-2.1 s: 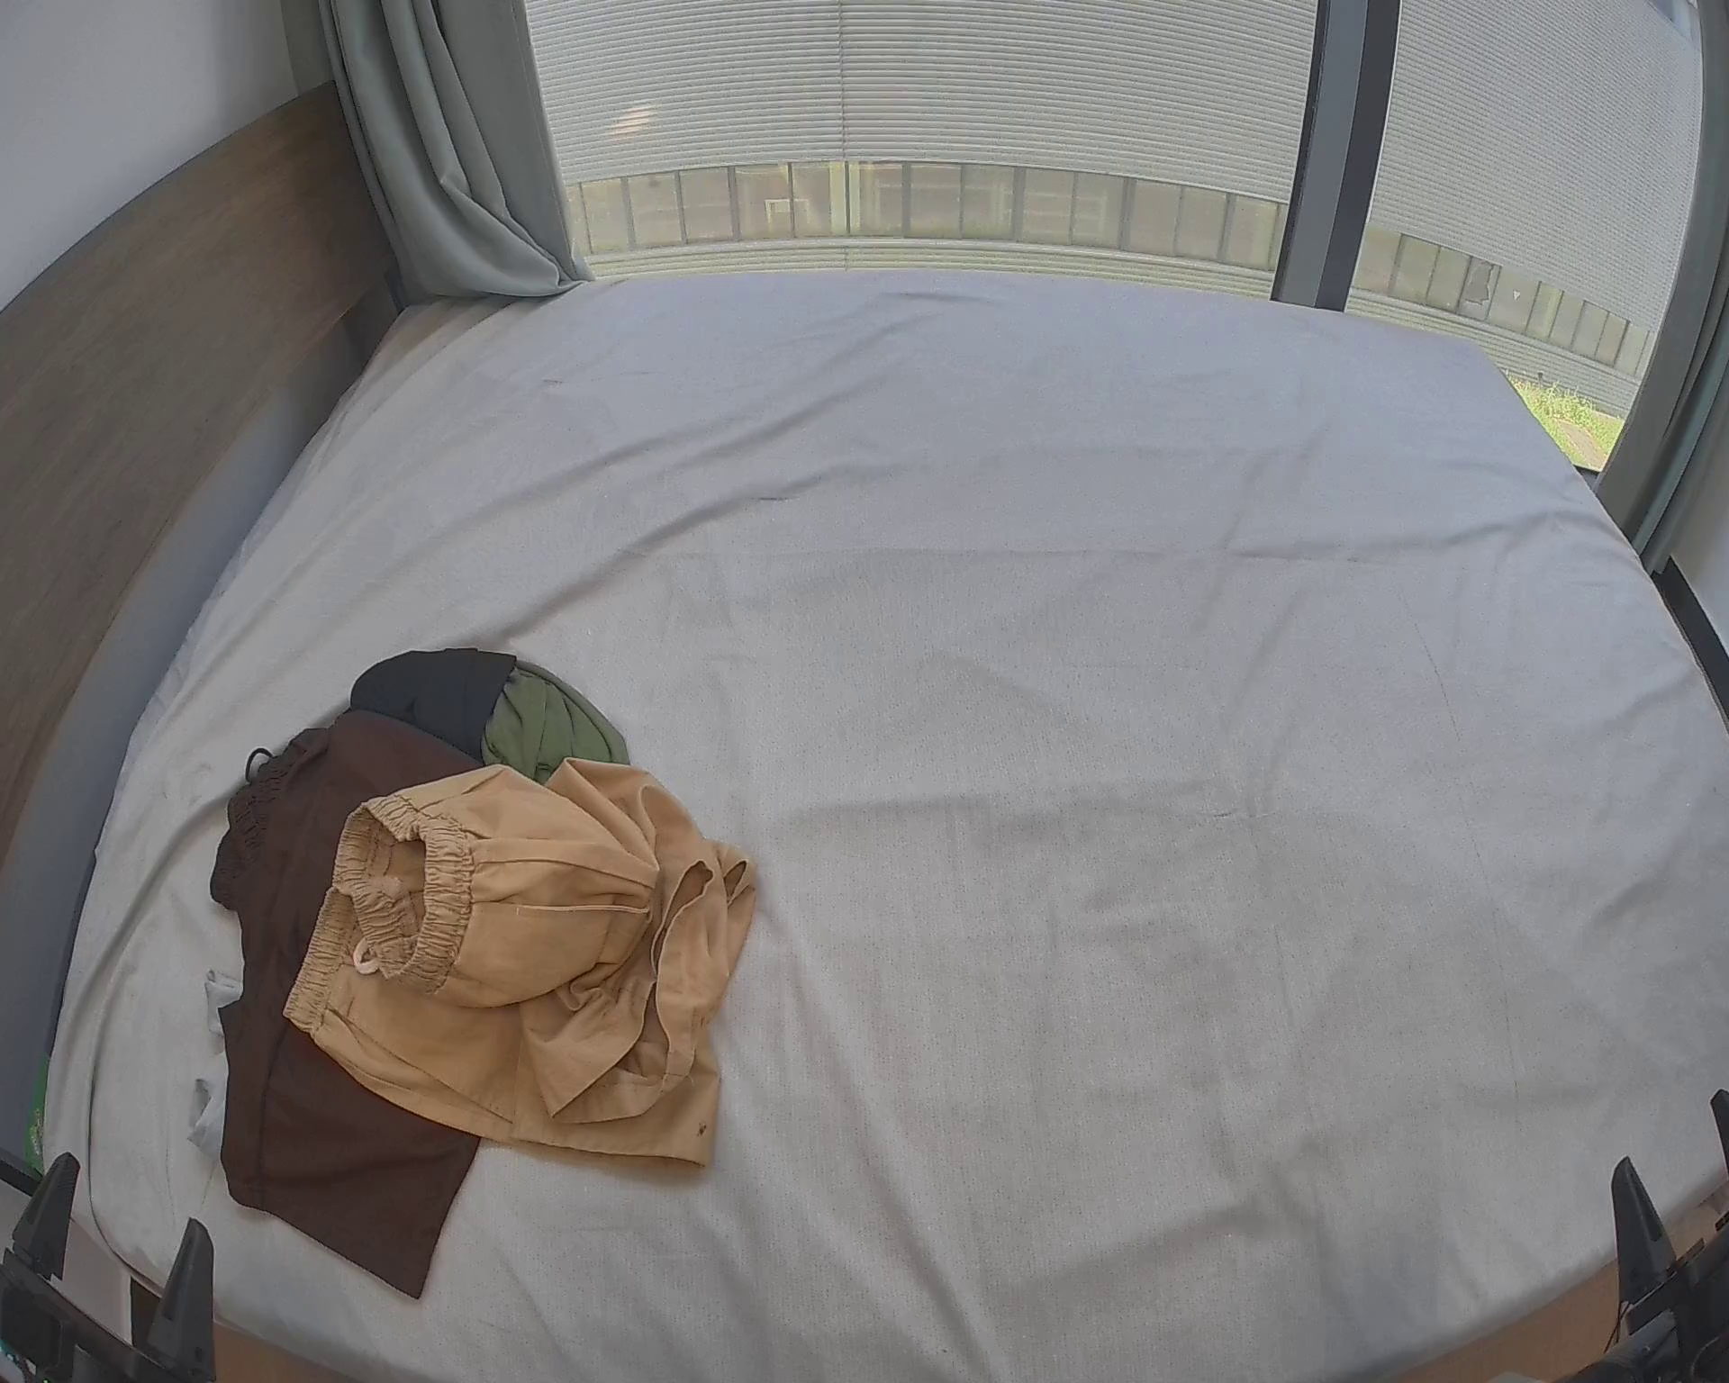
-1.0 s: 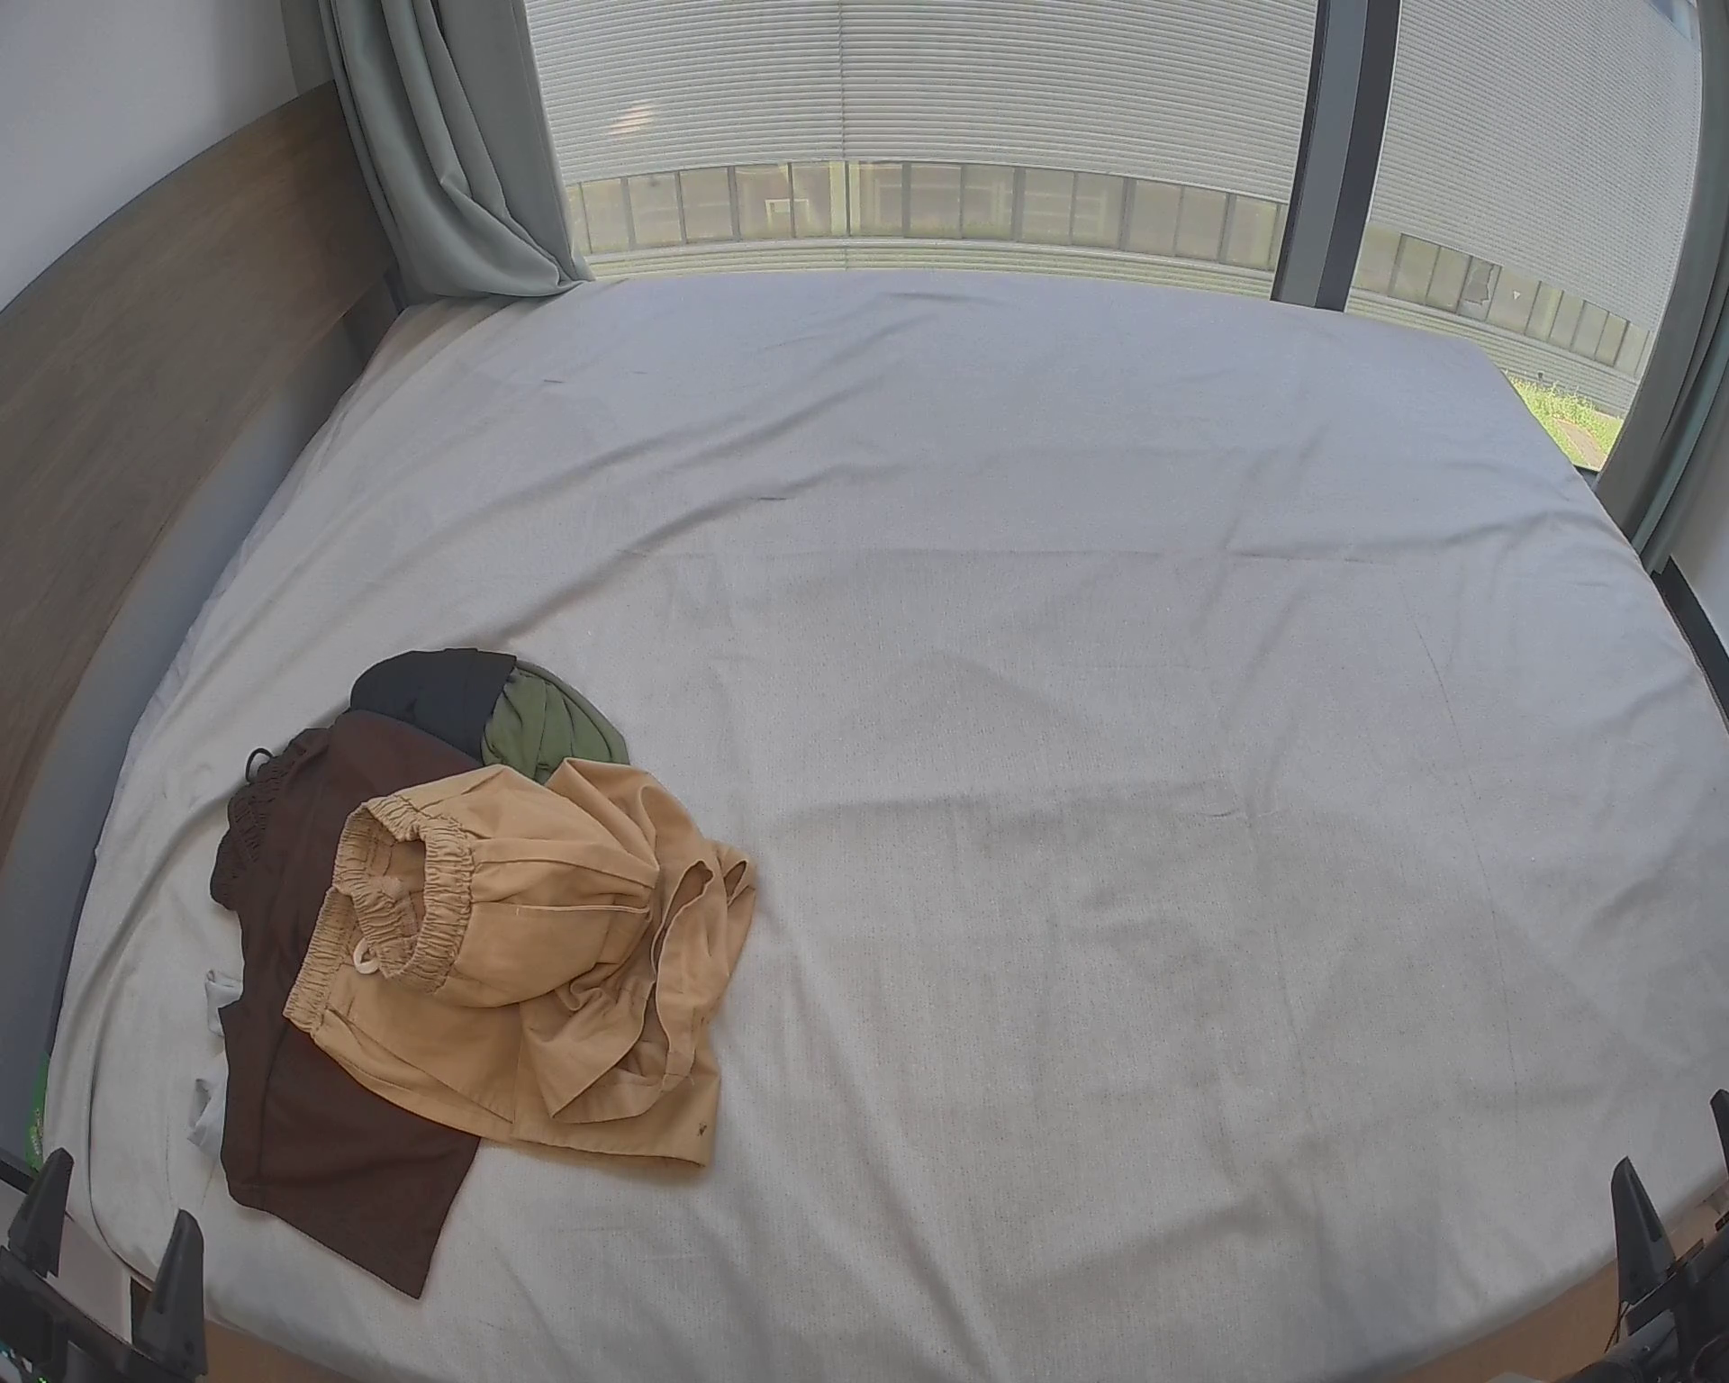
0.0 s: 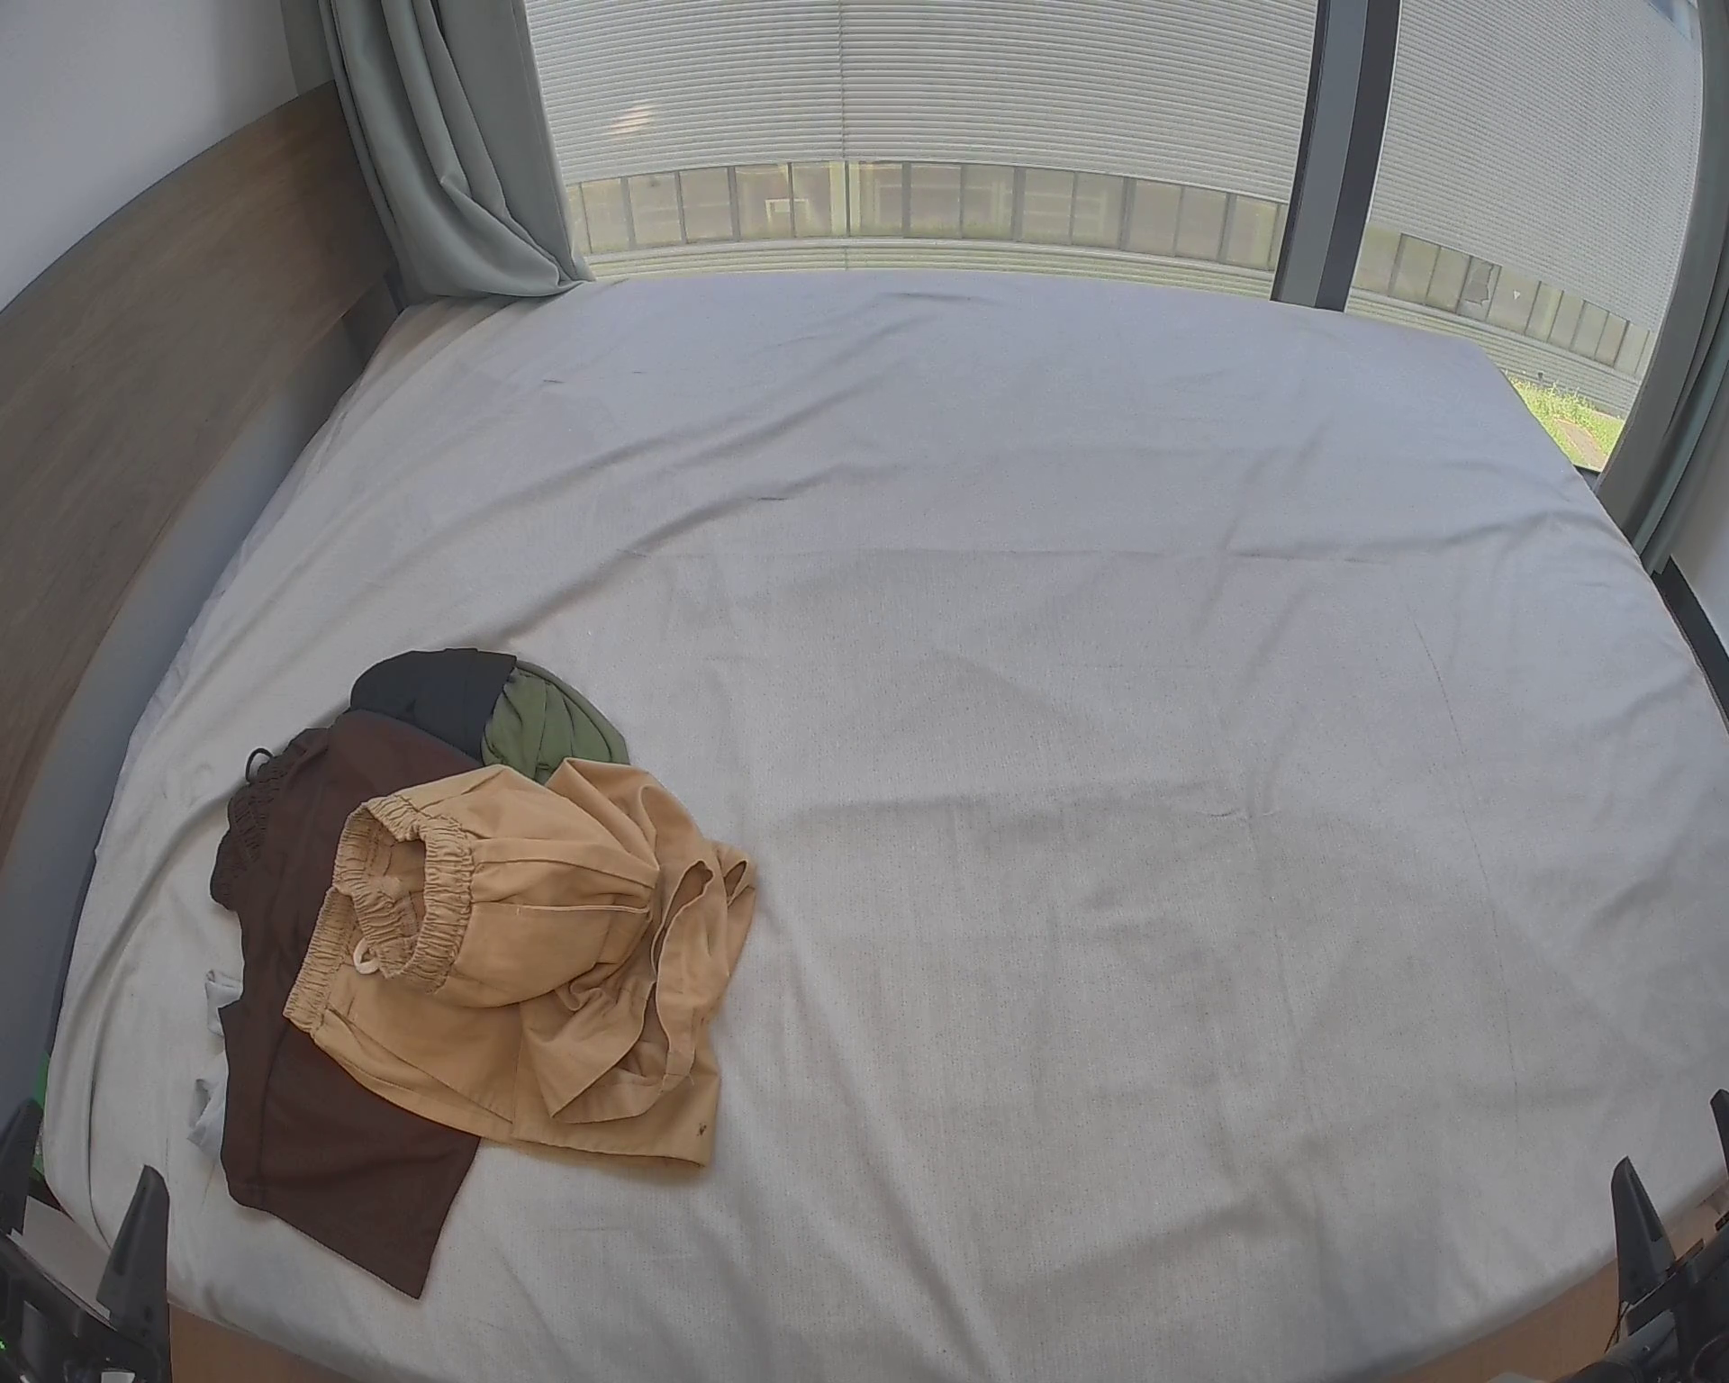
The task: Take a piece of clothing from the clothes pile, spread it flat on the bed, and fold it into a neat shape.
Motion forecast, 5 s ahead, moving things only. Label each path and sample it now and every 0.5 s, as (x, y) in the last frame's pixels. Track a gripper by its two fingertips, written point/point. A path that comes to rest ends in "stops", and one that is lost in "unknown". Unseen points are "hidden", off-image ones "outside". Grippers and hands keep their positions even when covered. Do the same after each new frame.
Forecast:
robot's left gripper: (41, 1105)/(154, 1173) (47, 1045)/(161, 1104) (79, 1019)/(194, 1080) (122, 1000)/(234, 1066) (173, 958)/(271, 981) (245, 890)/(353, 891) (301, 882)/(392, 883) (342, 853)/(430, 846) (374, 864)/(461, 850) (385, 876)/(473, 864) (417, 872)/(501, 863)

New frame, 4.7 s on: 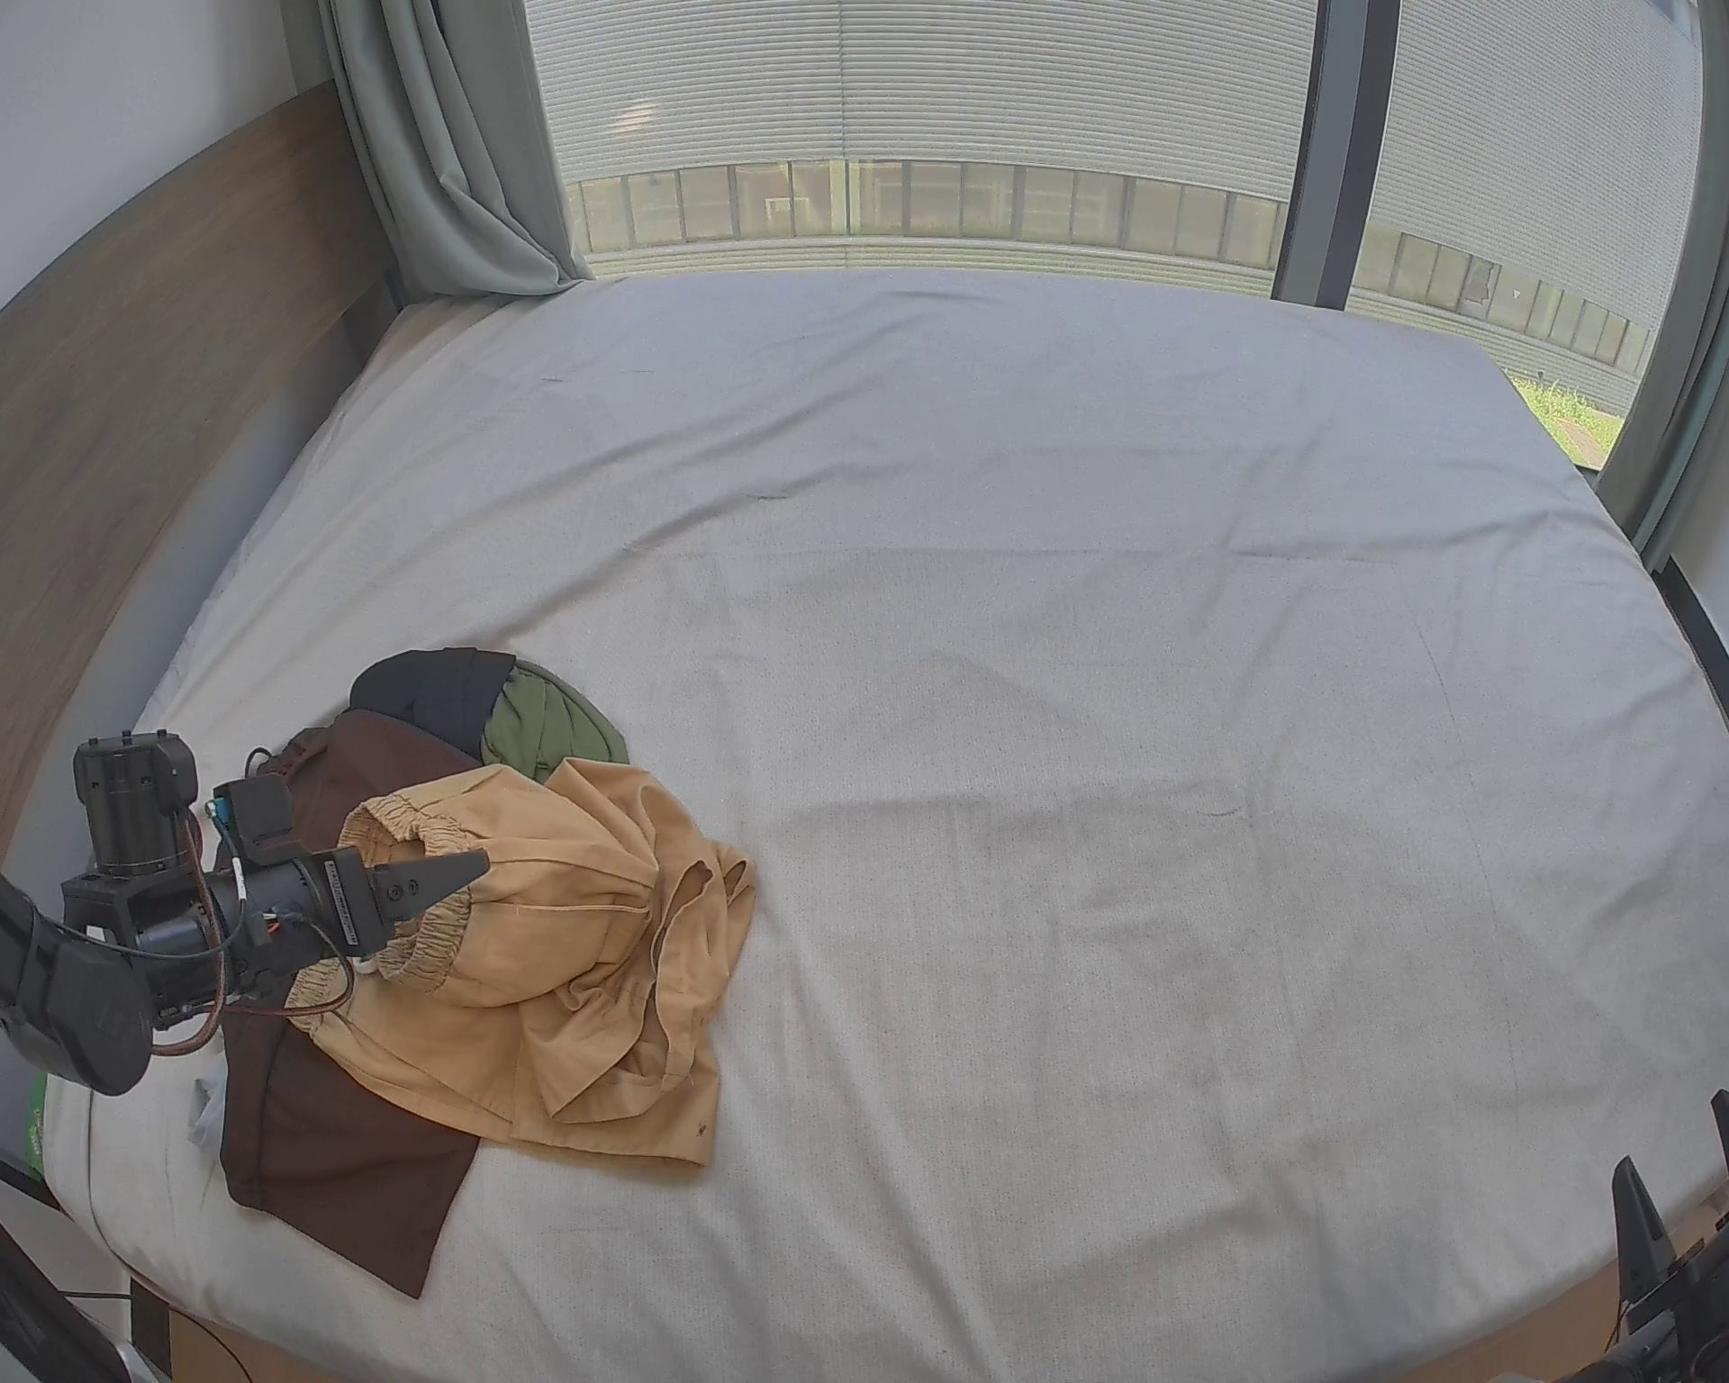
tan shorts: (530, 959) (530, 959) (532, 959) (533, 959) (535, 959) (537, 956) (541, 953) (545, 949) (563, 929) (603, 905) (682, 899)
robot's left gripper: (399, 875)/(484, 865) (429, 875)/(514, 867) (471, 875)/(557, 874) (499, 886)/(548, 886) (522, 880)/(526, 880) (514, 853)/(519, 853) (504, 830)/(509, 831) (514, 810)/(519, 809) (568, 683)/(572, 679) (597, 655)/(601, 649) (637, 615)/(641, 608)

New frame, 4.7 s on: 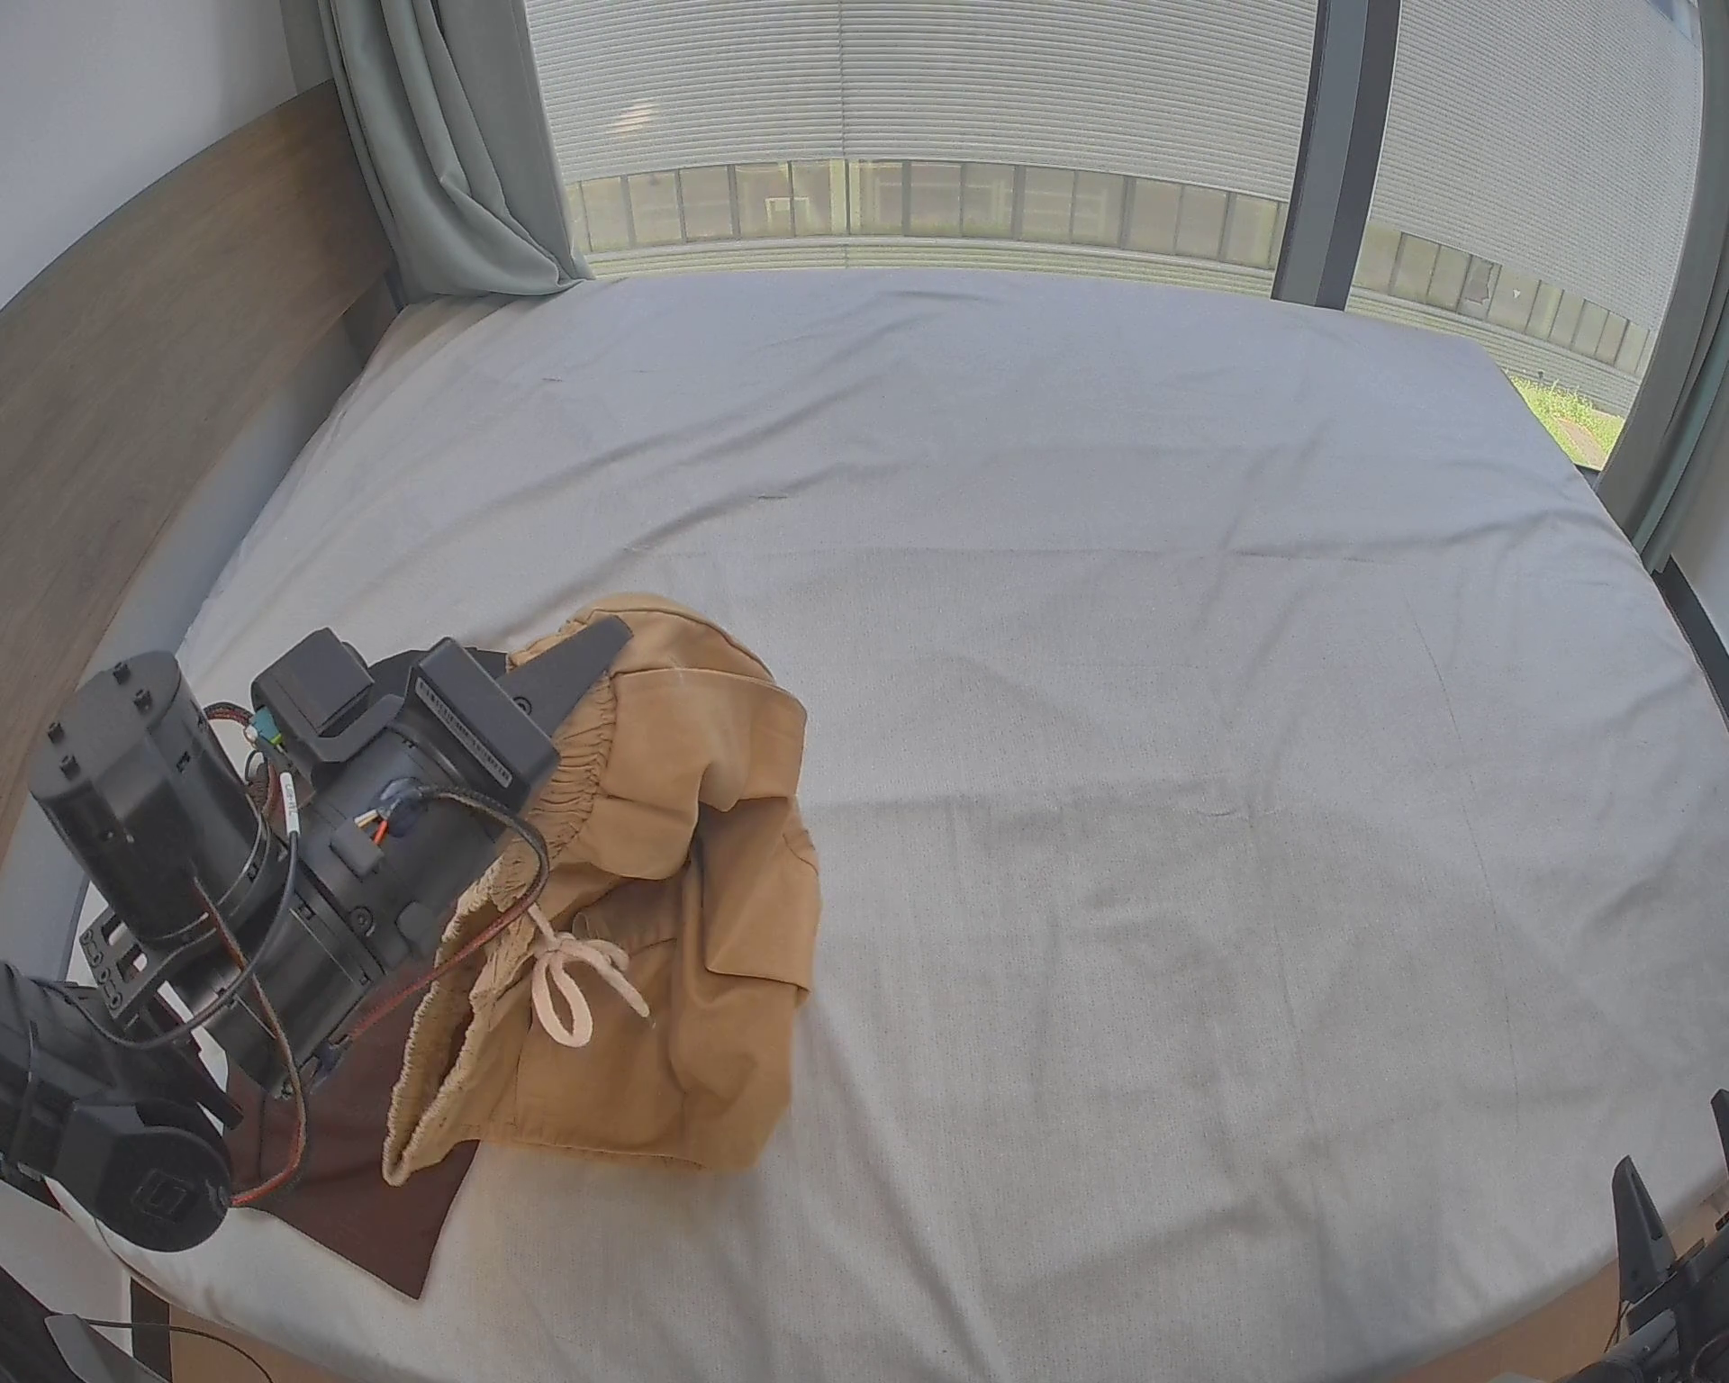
tan shorts: (624, 897) (721, 900) (818, 904) (946, 945) (1114, 995) (1119, 996) (1083, 986) (1020, 1025) (975, 1033) (957, 1027) (953, 1028)
robot's left gripper: (615, 643)/(620, 636) (683, 589)/(687, 581) (854, 569)/(858, 559) (1153, 688)/(1161, 681) (1397, 729)/(1406, 722) (1467, 291)/(1473, 276) (1086, 740)/(1093, 737) (843, 887)/(849, 887) (691, 882)/(697, 881) (629, 871)/(633, 870) (619, 886)/(623, 885)

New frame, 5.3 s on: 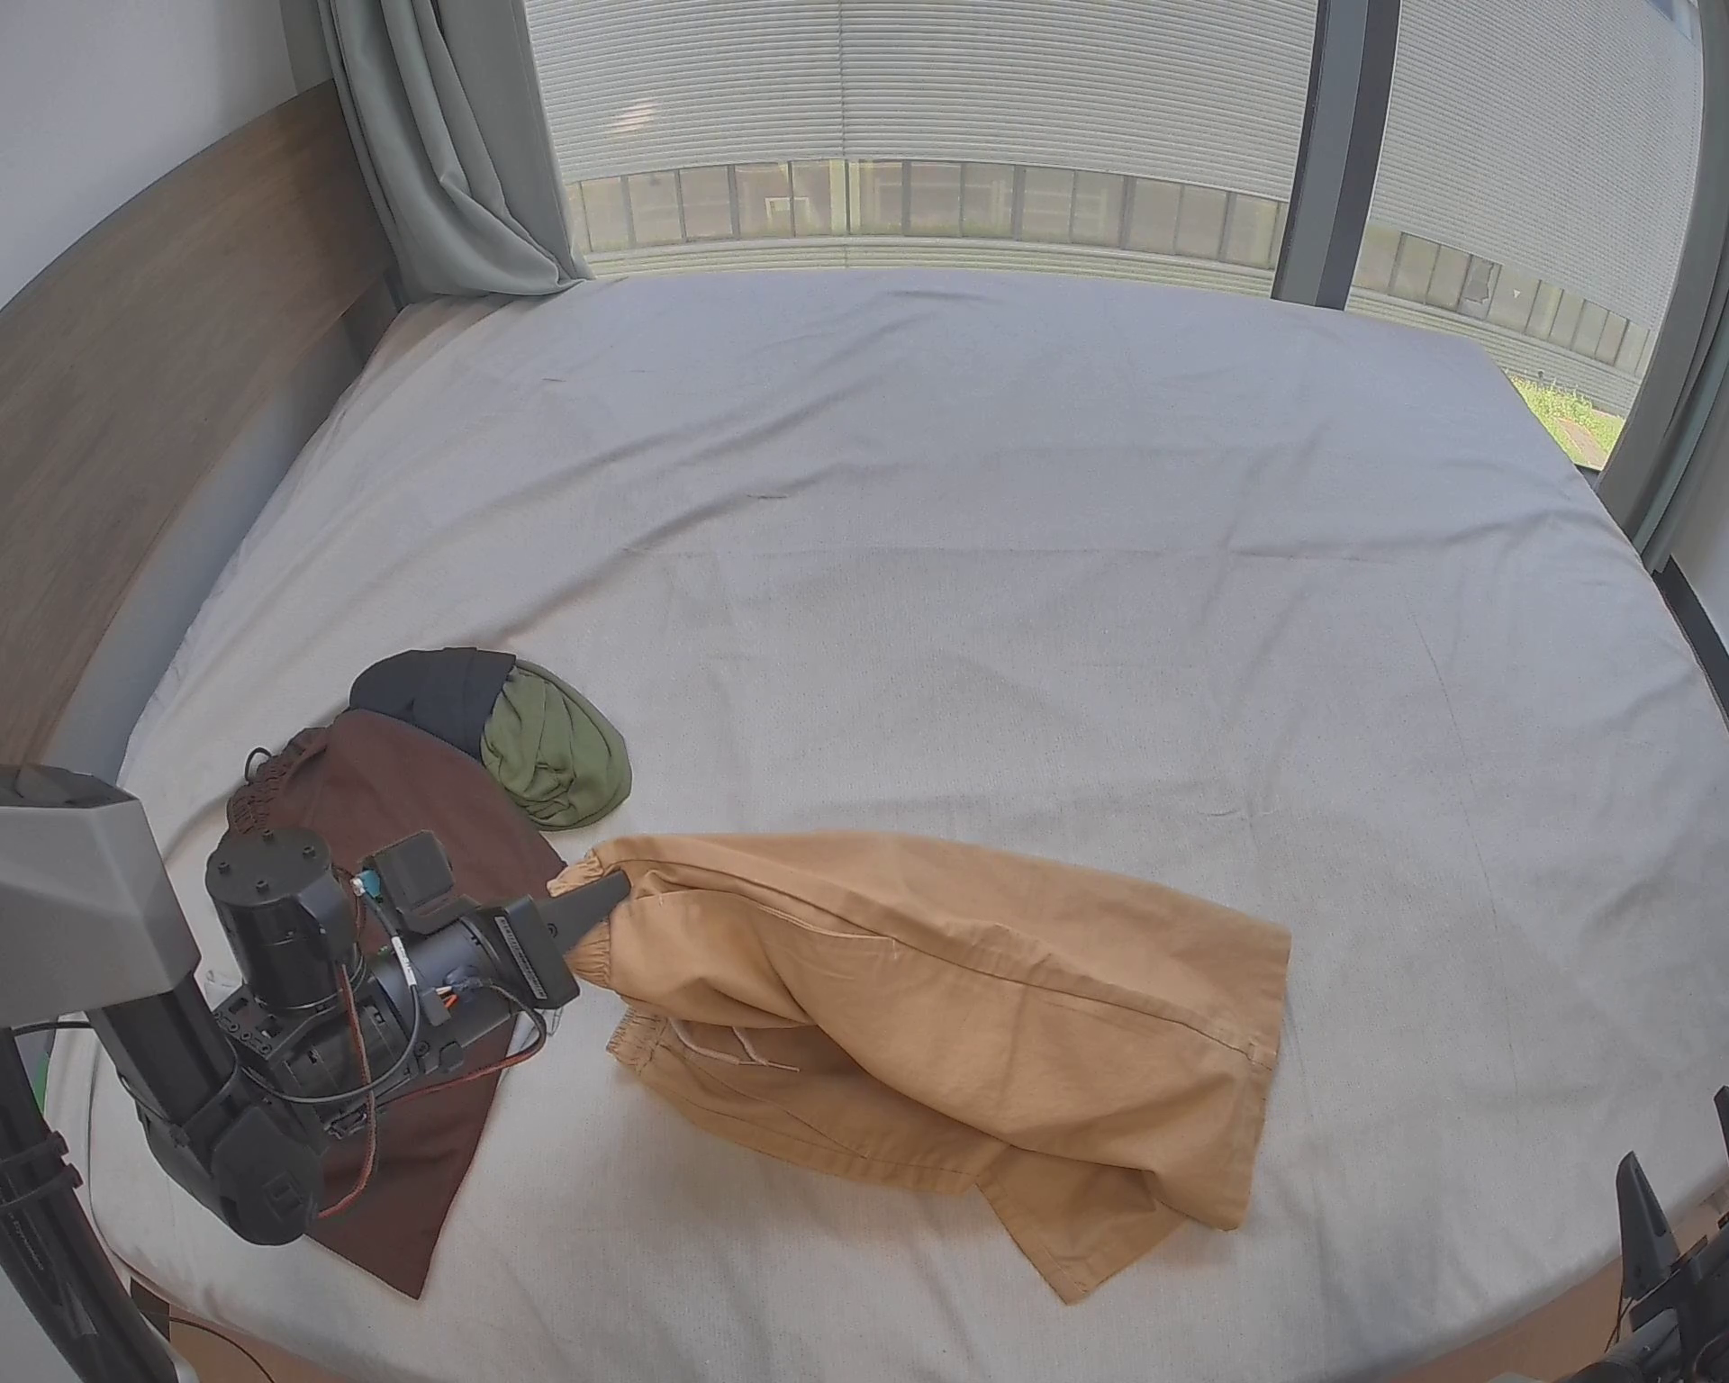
robot's right gripper: (1631, 1155)/(1721, 1091) (1664, 1099)/outside (1554, 1107)/(1638, 1023) (1474, 1089)/(1549, 1002) (1396, 1067)/(1469, 990) (1330, 1119)/(1401, 1055) (1297, 1130)/(1370, 1084) (1261, 1138)/(1336, 1108) (1245, 1139)/(1321, 1119) (1228, 1105)/(1302, 1095) (1201, 1087)/(1274, 1086)

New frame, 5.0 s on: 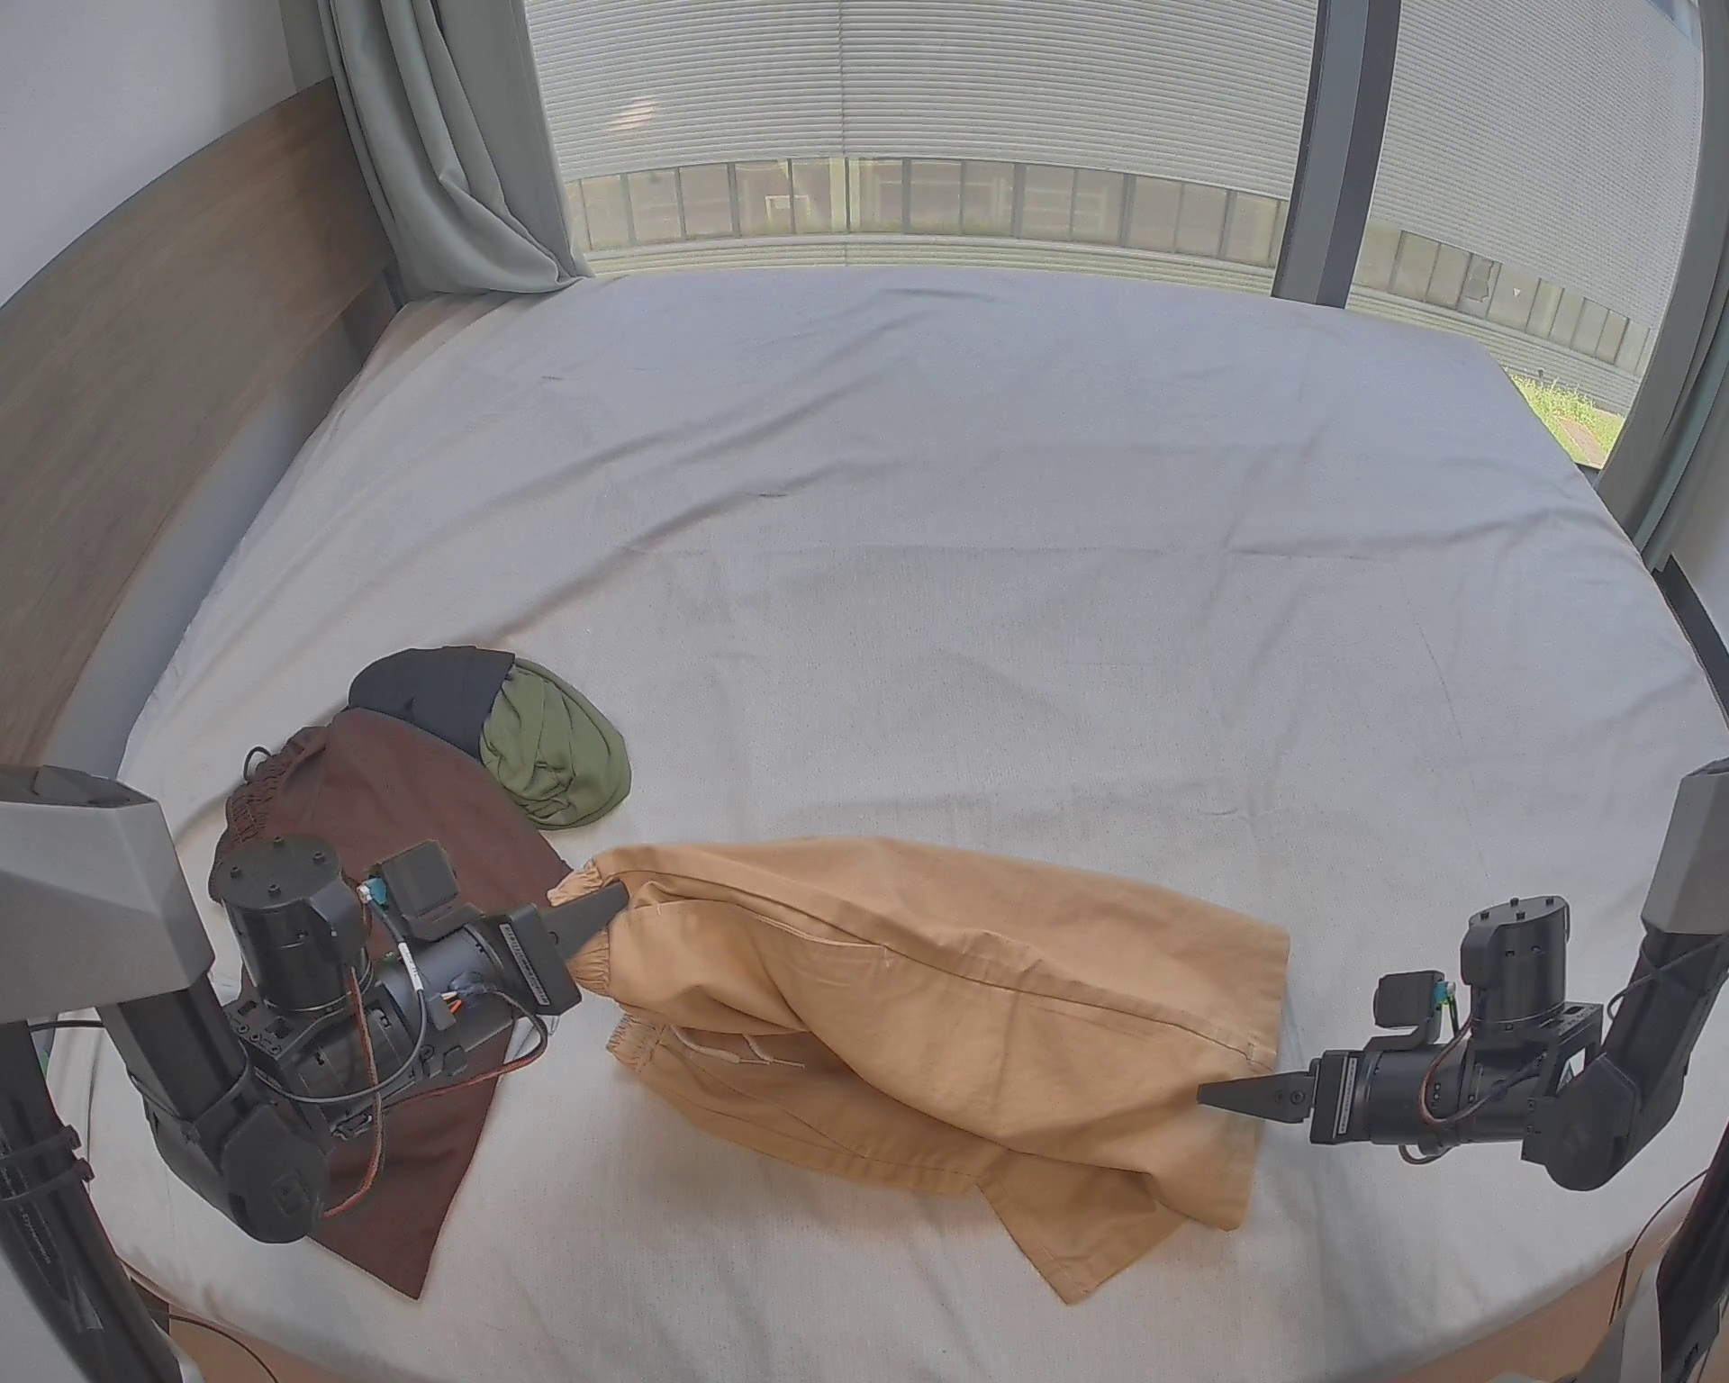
robot's right gripper: (1201, 1087)/(1274, 1086) (1185, 1091)/(1256, 1095) (1175, 1061)/(1243, 1066) (1178, 1075)/(1237, 1073) (1206, 1038)/(1255, 1029) (1208, 1035)/(1259, 1033) (1228, 1013)/(1278, 1014) (1213, 1024)/(1263, 1018) (1173, 1062)/(1230, 1051) (1154, 1038)/(1211, 1030) (1183, 1023)/(1186, 1022)

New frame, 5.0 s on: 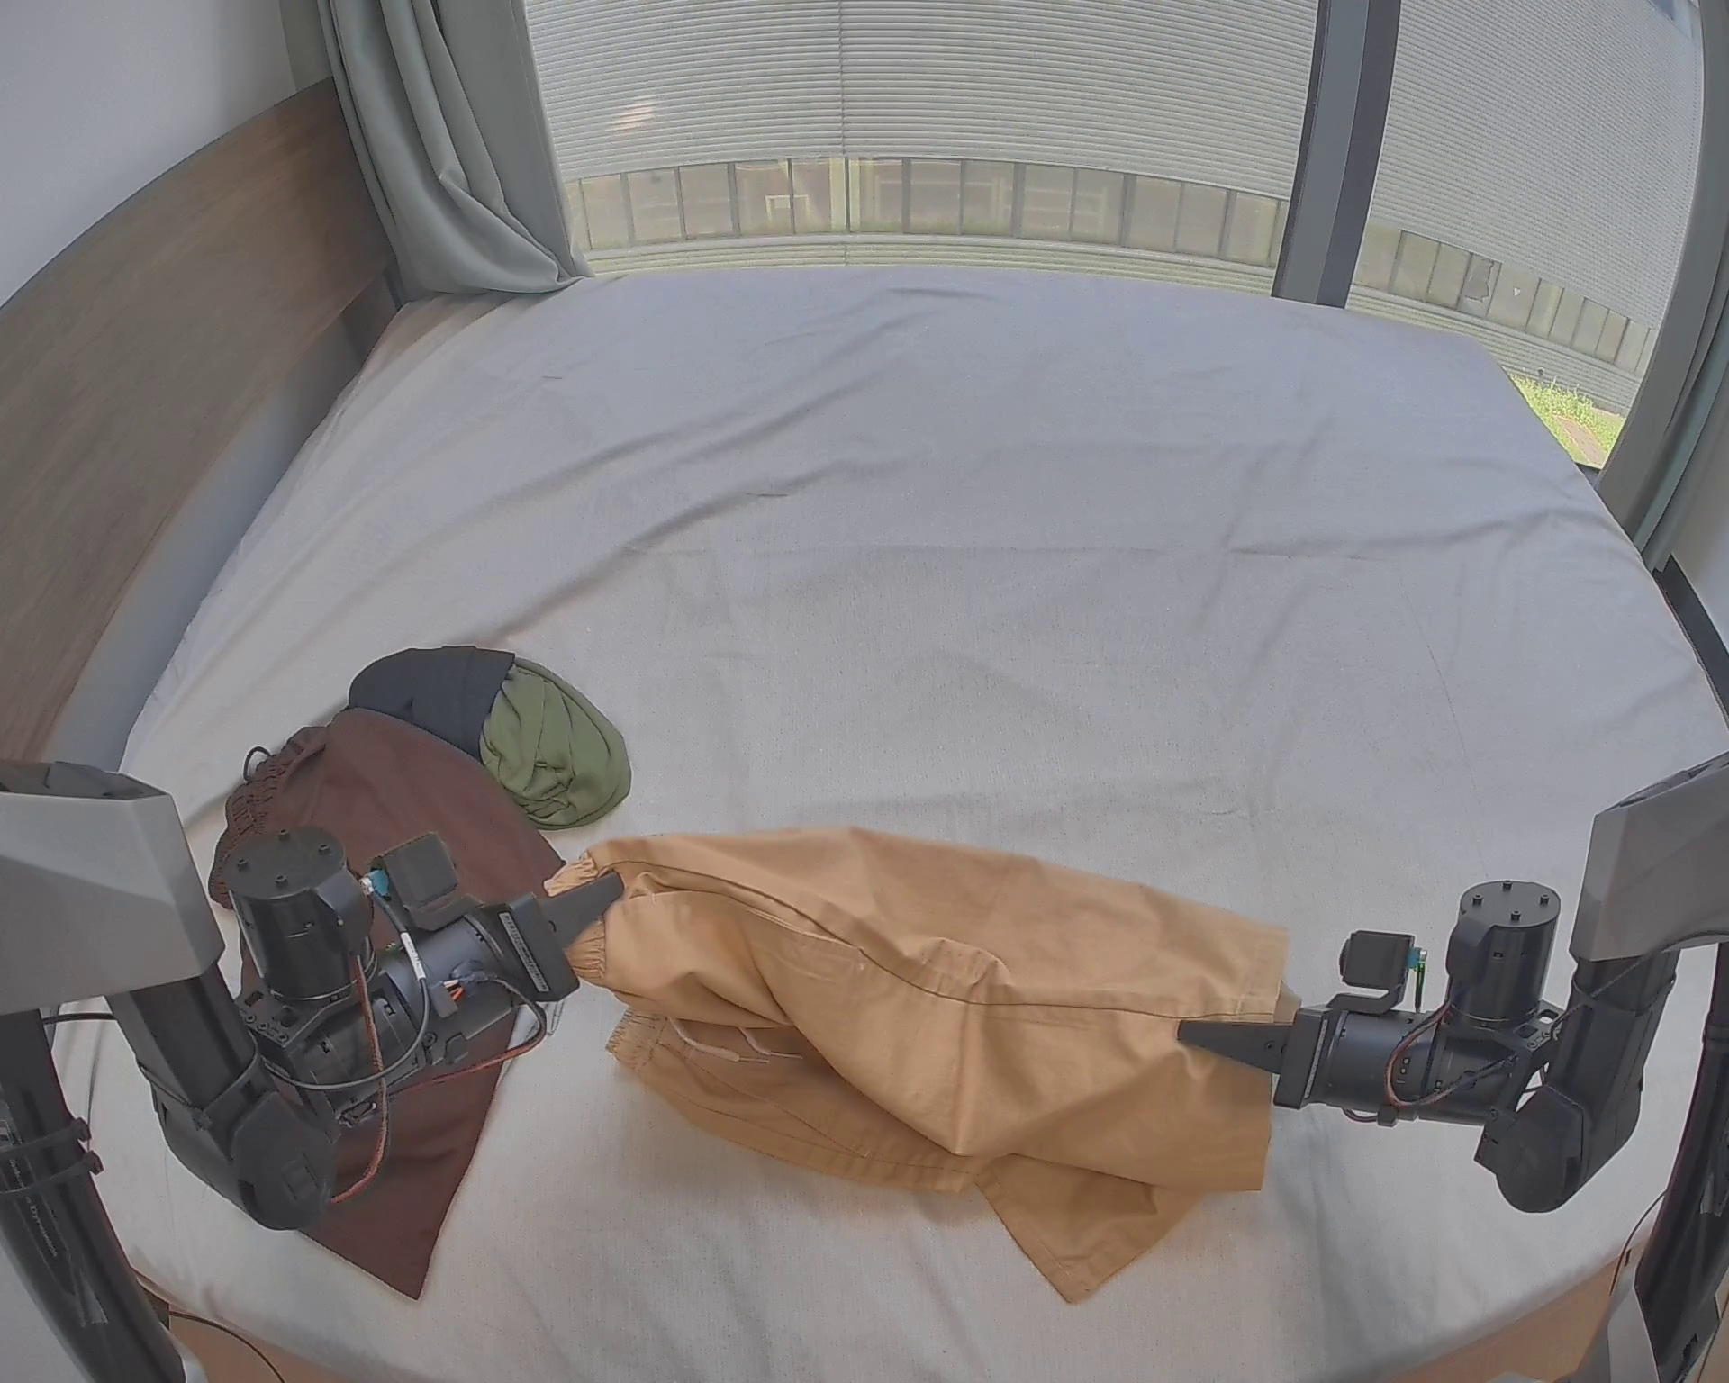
tan shorts: (946, 1024) (923, 997) (900, 970) (883, 948) (881, 935) (886, 929) (889, 924) (895, 913) (901, 903) stops
robot's left gripper: (613, 886)/(618, 885) (607, 833)/(612, 832) (554, 746)/(558, 745) (494, 716)/(497, 716) (485, 706)/(489, 705) (504, 706)/(507, 706) (512, 711)/(515, 710) (509, 709)/(513, 709) stops
robot's right gripper: (1183, 1023)/(1186, 1022) (1192, 976)/(1194, 975) (1210, 889)/(1211, 889) (1220, 846)/(1221, 845) (1232, 817)/(1233, 817) (1243, 793)/(1244, 793) (1262, 768)/(1263, 768) (1289, 733)/(1290, 733) (1314, 707)/(1315, 707) stops

